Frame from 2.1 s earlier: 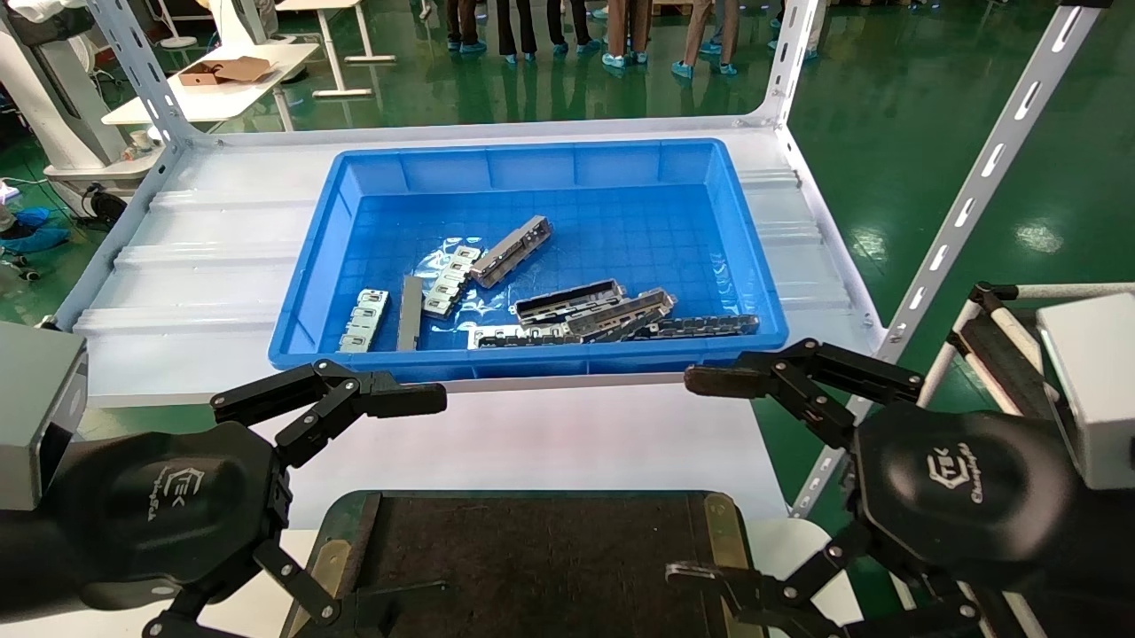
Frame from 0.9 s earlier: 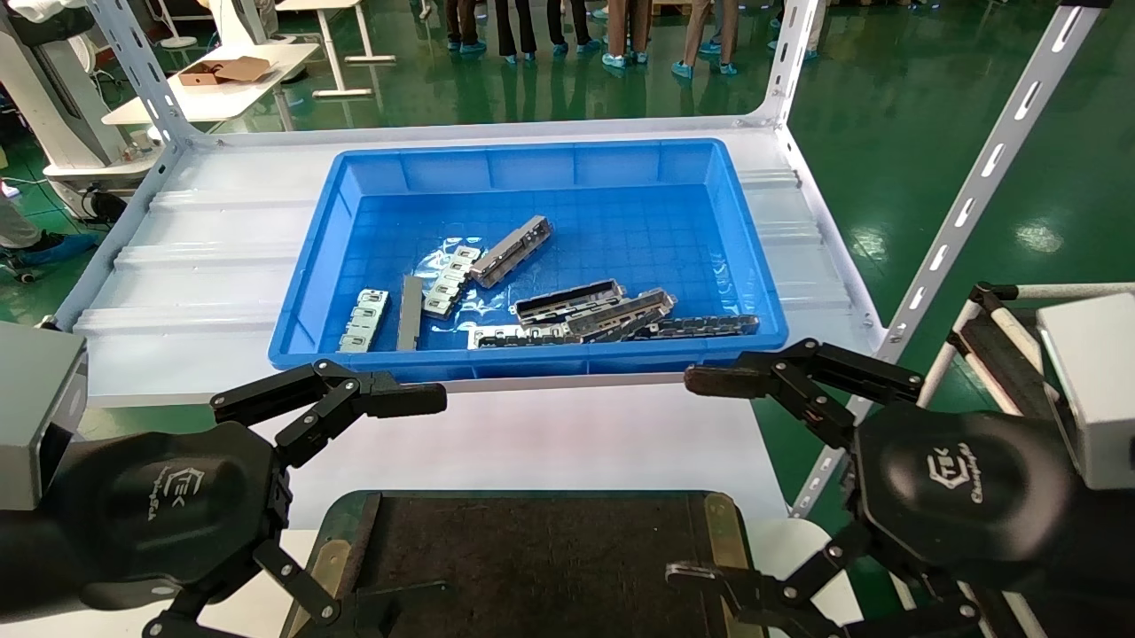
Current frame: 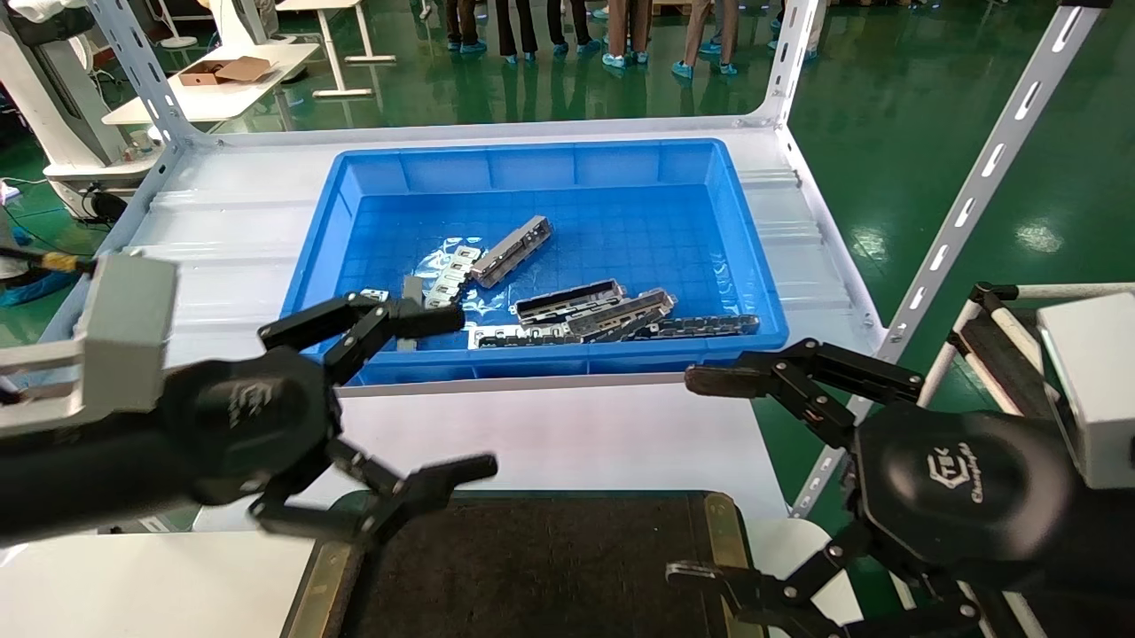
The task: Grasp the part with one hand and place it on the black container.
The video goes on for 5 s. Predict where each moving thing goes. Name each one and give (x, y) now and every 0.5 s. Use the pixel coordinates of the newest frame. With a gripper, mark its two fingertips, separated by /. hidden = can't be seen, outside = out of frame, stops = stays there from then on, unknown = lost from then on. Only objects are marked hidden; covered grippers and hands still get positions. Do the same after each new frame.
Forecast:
grey metal channel part: (511, 252) (511, 252) (511, 252) (511, 252) (511, 252) (511, 252) (511, 252) (515, 254) (520, 256) (527, 223) (572, 188)
robot's left gripper: (474, 454)/(451, 335) (514, 336)/(473, 259) (524, 264)/(476, 211) (525, 238)/(476, 196) (518, 252)/(468, 215) (511, 263)/(462, 229) (508, 267)/(469, 240) (501, 265)/(481, 251) (494, 259)/(489, 255) (498, 225)/(495, 224) (541, 183)/(538, 182)
robot's right gripper: (684, 573)/(684, 374) (684, 573)/(684, 374) (684, 573)/(684, 374) (684, 573)/(684, 374) (684, 573)/(684, 374) (683, 571)/(684, 375) (669, 549)/(671, 388) (651, 504)/(653, 419) (645, 470)/(646, 448) stops

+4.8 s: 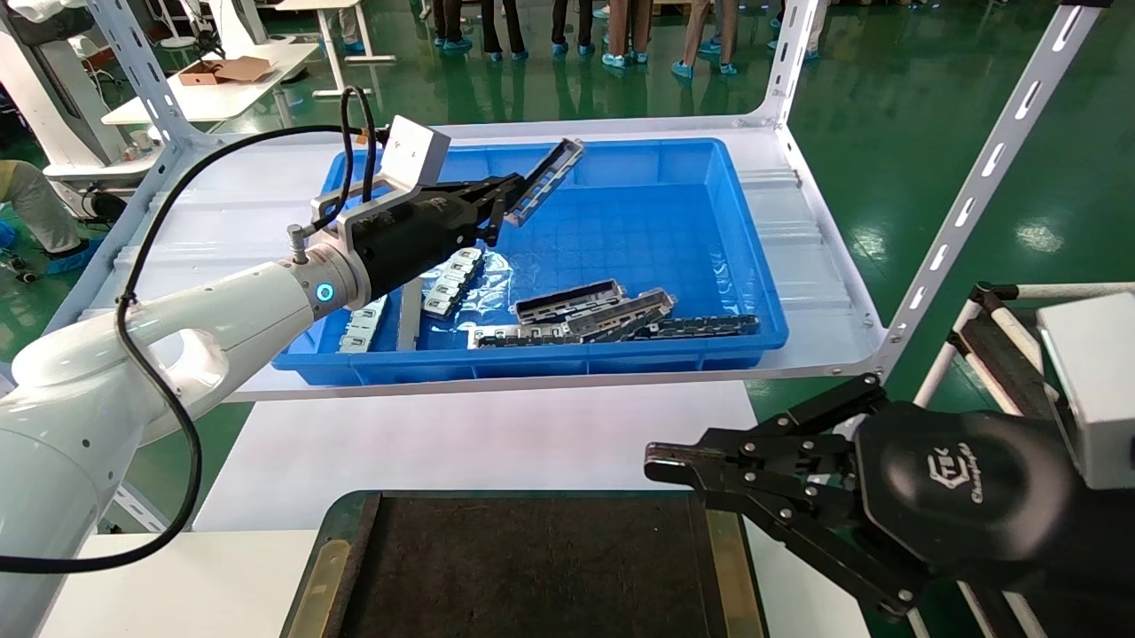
grey metal channel part: (543, 183) (617, 197) (617, 315) (616, 434) (615, 553) (584, 545) (559, 535) stops
robot's left gripper: (519, 192)/(516, 190) (576, 206)/(573, 204) (612, 310)/(610, 307) (604, 462)/(602, 459) (578, 559)/(575, 557) (549, 564)/(546, 562) (537, 555)/(534, 555) (537, 561)/(534, 561) (541, 566)/(537, 567) (552, 556)/(534, 557) (575, 542)/(532, 534)
robot's right gripper: (645, 464)/(646, 454) (645, 464)/(646, 454) (645, 464)/(646, 454) (645, 464)/(646, 454) (645, 464)/(646, 454) (645, 464)/(646, 454) (645, 464)/(646, 454) (645, 464)/(646, 454) (645, 466)/(646, 452) (647, 490)/(650, 430) (663, 538)/(666, 395)

